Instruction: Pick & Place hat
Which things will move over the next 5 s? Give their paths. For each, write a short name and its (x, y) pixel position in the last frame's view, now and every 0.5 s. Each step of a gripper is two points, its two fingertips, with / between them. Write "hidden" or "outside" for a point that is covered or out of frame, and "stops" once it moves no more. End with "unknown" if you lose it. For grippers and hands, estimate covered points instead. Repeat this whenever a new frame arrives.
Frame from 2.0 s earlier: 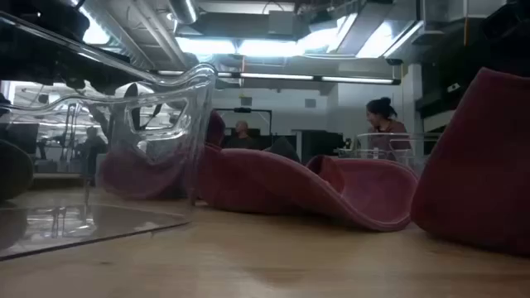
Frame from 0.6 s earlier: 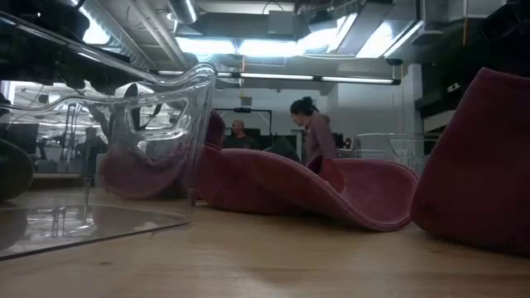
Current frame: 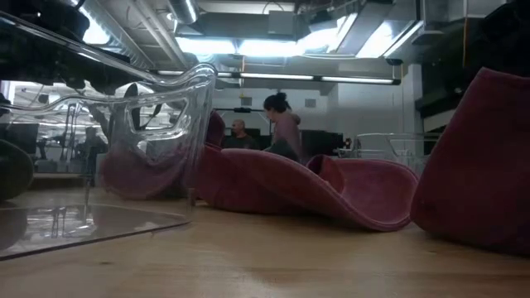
robot's right gripper: (461, 68)/(444, 78) (445, 32)/(430, 44) outside outside outside (383, 35)/(375, 52) (347, 86)/(362, 104) (308, 128)/(330, 143) (295, 155)/(319, 169) (299, 163)/(317, 172) (308, 167)/(309, 168)

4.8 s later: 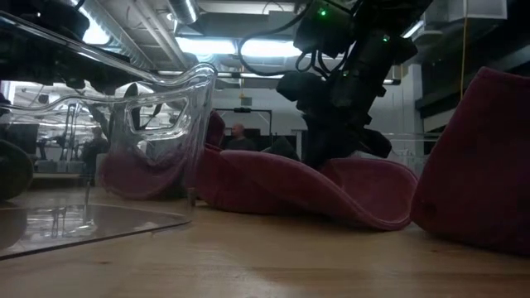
maroon baseball cap: (302, 188) (307, 166) (302, 135) (282, 93) (278, 111) (280, 122) (282, 129) (286, 145) (293, 162) stops
robot's right gripper: (306, 167)/(310, 169) (290, 138)/(290, 139) (278, 82)/(278, 83) (269, 52)/(269, 51) (263, 77)/(263, 77) (257, 85)/(257, 85) (259, 108)/(261, 109) (261, 119)/(262, 120) (261, 112)/(267, 122) (251, 90)/(248, 92) (242, 131)/(238, 126)

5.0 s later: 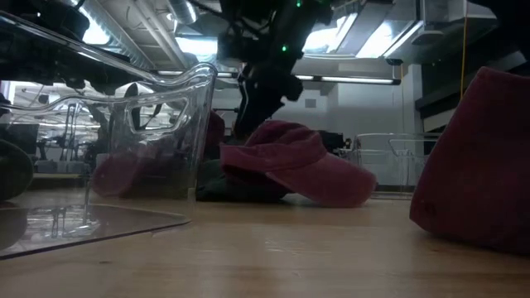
maroon baseball cap: (295, 163) (298, 166) (302, 169) (313, 169) (326, 167) (336, 166) (338, 169) (343, 175) (348, 179) (348, 179) (342, 155)
maroon baseball cap: (161, 158) (162, 158) (162, 157) (166, 156) (171, 154) stops
robot's right gripper: (242, 131)/(238, 126) (249, 160)/(244, 152) (263, 161)/(262, 159) (295, 160)/(294, 160) (344, 140)/(341, 142) (309, 131)/(307, 133) (286, 144)/(270, 143) (307, 188)/(286, 182) (307, 198)/(296, 194) (300, 189)/(297, 188) (285, 114)/(284, 115)

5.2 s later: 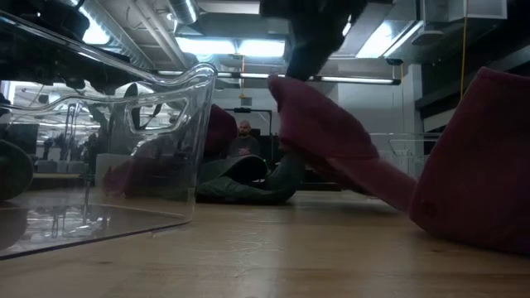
maroon baseball cap: (340, 147) (275, 106) (283, 37) (322, 32) (344, 27) (351, 22) (337, 26) (333, 44) (341, 68) (352, 88) (366, 122)
robot's right gripper: (285, 86)/(284, 88) (287, 34)/(287, 37) outside outside outside outside outside (330, 3)/(330, 5) (340, 25)/(340, 26) (346, 48)/(345, 48) (355, 76)/(354, 76)

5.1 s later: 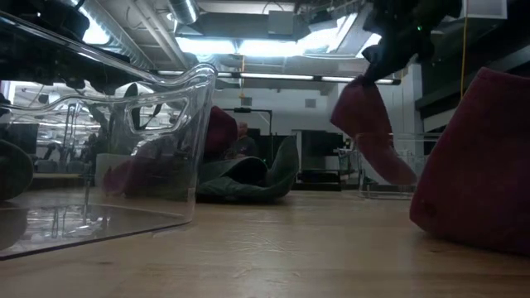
maroon baseball cap: (369, 128) (373, 147) (373, 147) (373, 148) (377, 148) (377, 149) (376, 149) (376, 150) (376, 151) (377, 154) (377, 155)
robot's right gripper: (358, 81)/(357, 81) (359, 101)/(358, 101) (357, 111)/(355, 109) (356, 103)/(354, 100) (372, 101)/(370, 99) (369, 103)/(363, 99) (367, 99)/(360, 98) (374, 79)/(373, 87) (357, 101)/(357, 101) (367, 133)/(367, 133) (364, 109)/(364, 109)

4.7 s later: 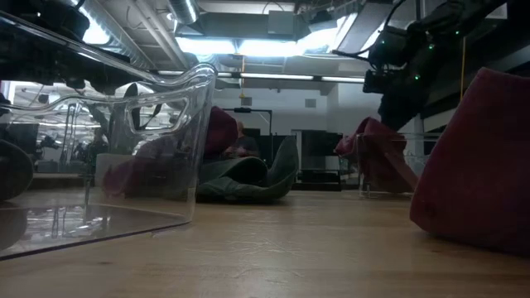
robot's right gripper: (371, 137)/(371, 137) (368, 82)/(368, 82) (396, 17)/(396, 17) outside outside outside outside outside outside outside outside

